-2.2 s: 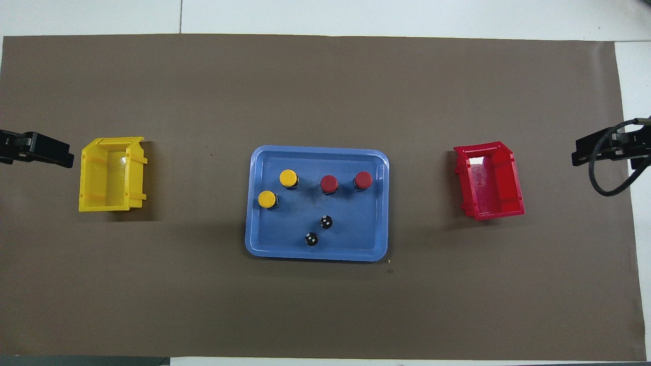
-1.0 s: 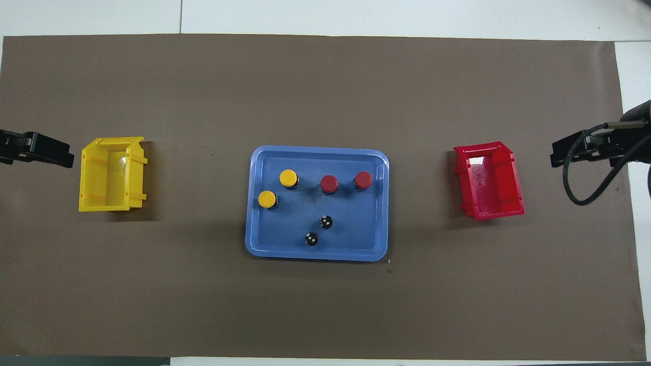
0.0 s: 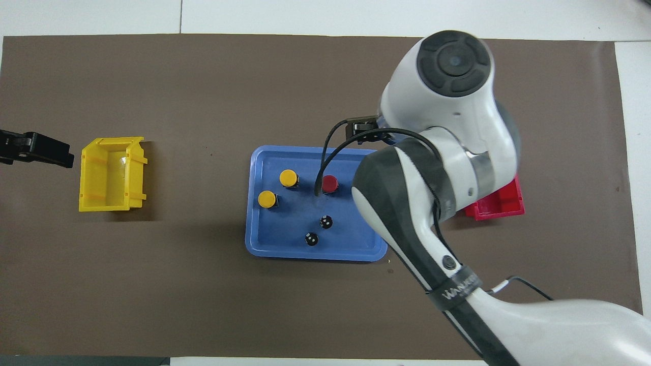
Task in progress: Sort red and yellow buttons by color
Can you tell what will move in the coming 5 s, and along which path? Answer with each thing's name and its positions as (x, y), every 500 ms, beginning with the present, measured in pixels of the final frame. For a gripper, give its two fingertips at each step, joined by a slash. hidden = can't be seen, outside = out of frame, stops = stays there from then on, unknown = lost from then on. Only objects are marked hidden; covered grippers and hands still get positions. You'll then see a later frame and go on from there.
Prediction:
red button: hidden hidden (362, 180) hidden hidden hidden (388, 174) hidden hidden hidden hidden
yellow button: (267, 199) (267, 199) (267, 199) (267, 199) (267, 199) (267, 199) (267, 199) (267, 199) (267, 199) (267, 199) (233, 188)
robot's left gripper: (66, 160)/(9, 158) (66, 160)/(9, 158) (66, 160)/(9, 158) (69, 161)/(12, 158) (141, 148)/(89, 150) (214, 164)/(168, 167) (258, 168)/(216, 172) (276, 189)/(238, 190) (281, 194)/(244, 195) (273, 195)/(257, 195) (248, 181)/(229, 183)
robot's right gripper: (406, 136)/(361, 138) (379, 154)/(341, 157) (377, 169)/(346, 172) (377, 173)/(351, 177) (373, 177)/(351, 181) (371, 179)/(355, 181) (450, 161)/(432, 163) (505, 163)/(488, 165) (506, 177)/(490, 180) (499, 192)/(484, 195) (498, 195)/(482, 198)

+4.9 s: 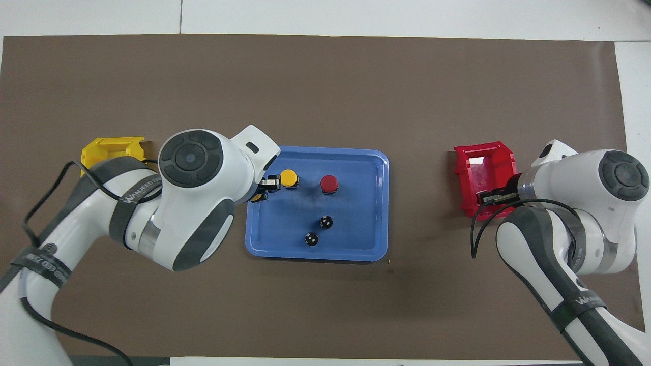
yellow button: (257, 193) (140, 167) (74, 167) (88, 180) (105, 189) (108, 192) (109, 193) (109, 194) (109, 194) hidden hidden
robot's left gripper: (260, 187)/(242, 188) (139, 158)/(119, 158) (70, 161)/(51, 161) (87, 176)/(69, 175) (108, 185)/(90, 184) (113, 189)/(96, 187) (113, 185)/(92, 183) (75, 170)/(34, 165) (18, 154)/outside (212, 155)/(166, 156) (285, 161)/(246, 164)
robot's right gripper: (498, 194)/(482, 198) (501, 195)/(485, 199) (510, 190)/(486, 195) (473, 158)/(443, 164) (349, 169)/(317, 174) (345, 174)/(315, 178) (340, 183)/(315, 187) (340, 181)/(324, 184) (442, 151)/(423, 154) (506, 146)/(489, 150) (503, 161)/(486, 164)

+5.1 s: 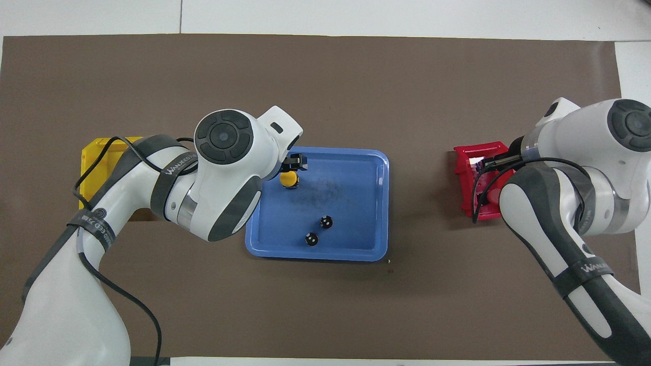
yellow button: (289, 179) hidden hidden (260, 158) (144, 139) (105, 143) (99, 152) (109, 153) stops
robot's left gripper: (291, 165)/(253, 167) (305, 173)/(270, 176) (297, 175)/(280, 177) (277, 156)/(260, 159) (147, 131)/(127, 131) (90, 141)/(73, 140) (105, 151)/(89, 150) (116, 151)/(100, 150) (116, 150)/(99, 149) (115, 146)/(91, 145) (92, 130)/(58, 126)
robot's right gripper: (501, 162)/(485, 166) (495, 167)/(479, 171) (495, 168)/(476, 172) (505, 164)/(482, 170) (556, 155)/(513, 167) (635, 159)/(583, 168) outside/(620, 174) outside/(615, 168) stops

